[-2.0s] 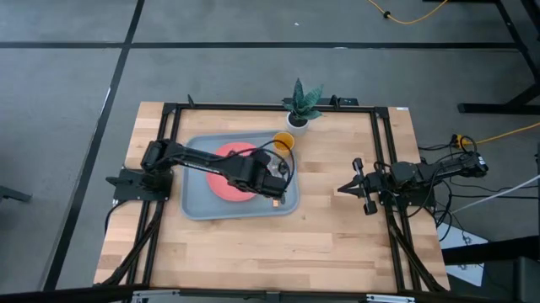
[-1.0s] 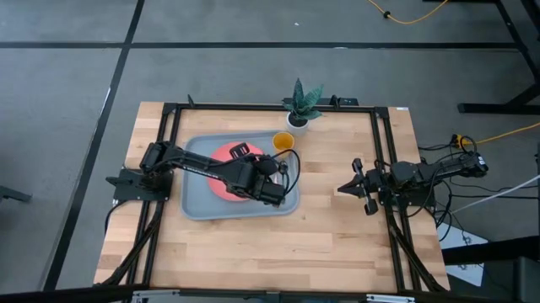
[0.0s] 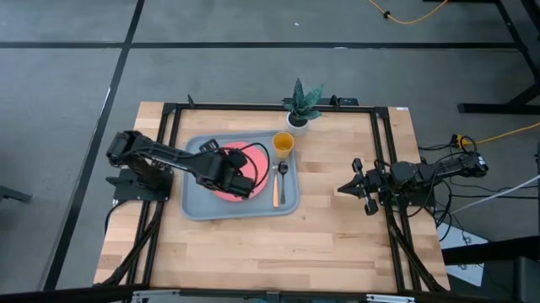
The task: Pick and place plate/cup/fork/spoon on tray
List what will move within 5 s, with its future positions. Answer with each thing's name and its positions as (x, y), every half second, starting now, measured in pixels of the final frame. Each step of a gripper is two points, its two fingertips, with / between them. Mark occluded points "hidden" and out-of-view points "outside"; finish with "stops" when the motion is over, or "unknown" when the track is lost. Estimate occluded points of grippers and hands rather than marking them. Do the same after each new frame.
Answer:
robot's left gripper: (226, 154)/(230, 160) (240, 163)/(243, 170) (237, 170)/(240, 177) (238, 171)/(241, 178) (220, 174)/(222, 180) (216, 202)/(216, 202) (266, 202)/(266, 202) (270, 205)/(270, 205) (270, 210)/(270, 210) (270, 216)/(270, 216) (267, 219)/(267, 219)
robot's right gripper: (338, 191)/(338, 190) (337, 189)/(337, 188) (335, 176)/(335, 175) stops

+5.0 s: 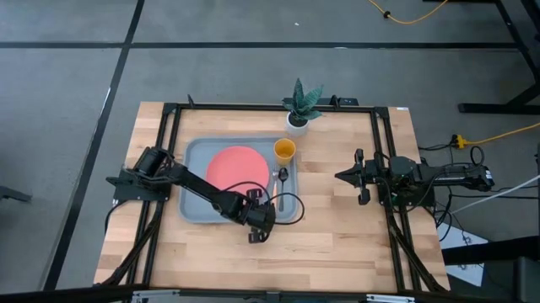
robot's left gripper: (267, 219)/(267, 219) (266, 215)/(266, 215) (271, 201)/(271, 201) (285, 204)/(285, 204) (286, 204)/(286, 204) (286, 204)/(286, 204) (263, 192)/(263, 192) (235, 188)/(235, 188) (223, 183)/(223, 183) (217, 176)/(217, 177) (217, 176)/(217, 177)

